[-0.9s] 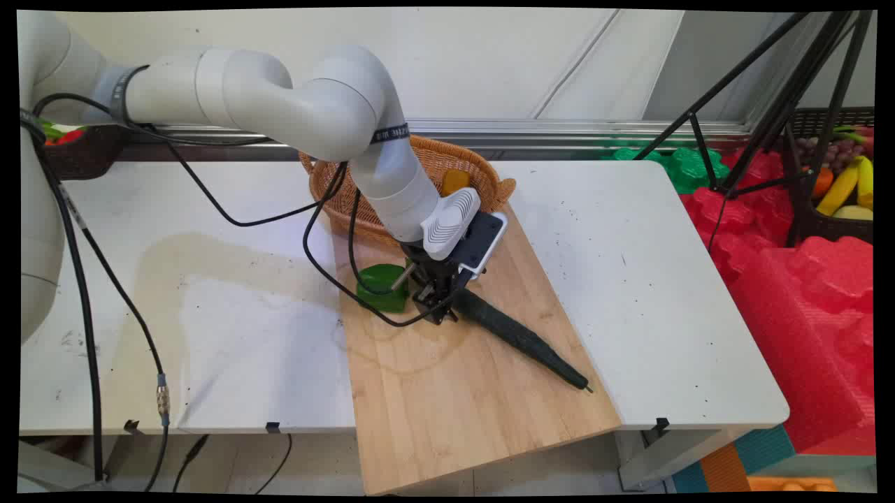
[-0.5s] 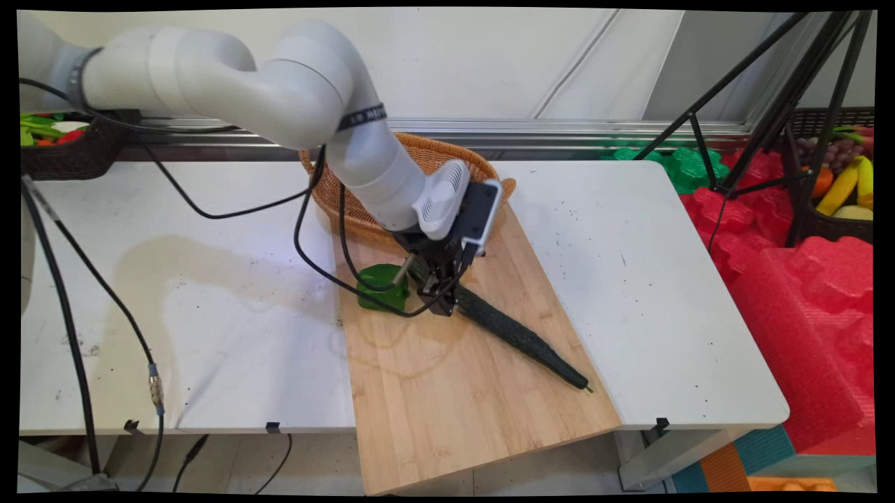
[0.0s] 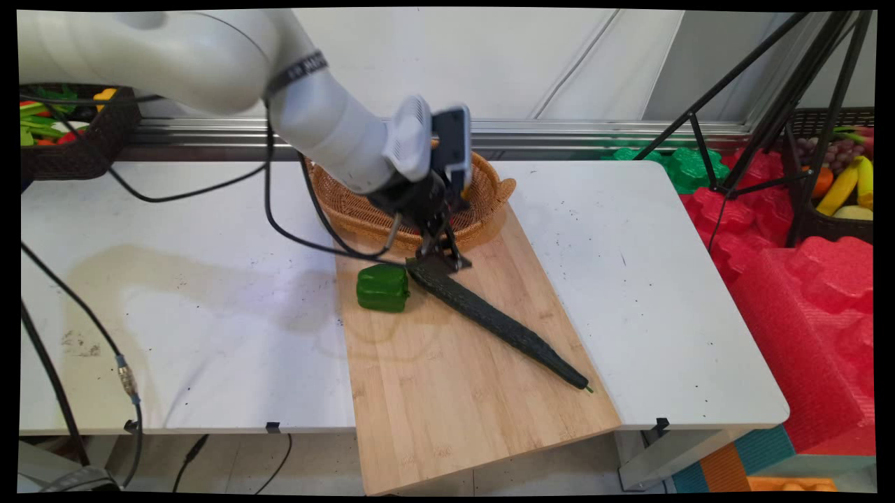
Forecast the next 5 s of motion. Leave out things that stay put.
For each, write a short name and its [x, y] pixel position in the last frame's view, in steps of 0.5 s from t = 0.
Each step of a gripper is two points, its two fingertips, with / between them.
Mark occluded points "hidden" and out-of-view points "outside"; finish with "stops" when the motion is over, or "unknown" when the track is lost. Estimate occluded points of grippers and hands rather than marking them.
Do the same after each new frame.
brown kiwi fruit: [456, 189] [456, 189] [456, 189] [456, 189] [456, 189] [455, 189] [450, 182] [446, 154] [453, 137] [462, 161] [453, 240]
black two-finger gripper: [445, 277]/[464, 263] [433, 212]/[446, 204] [431, 181]/[441, 172] [440, 171]/[443, 161] [460, 182]/[445, 172] [470, 189]/[443, 182] [467, 184]/[438, 177] [463, 158]/[435, 147] [462, 152]/[442, 130] [457, 189]/[452, 156] [435, 272]/[446, 236]

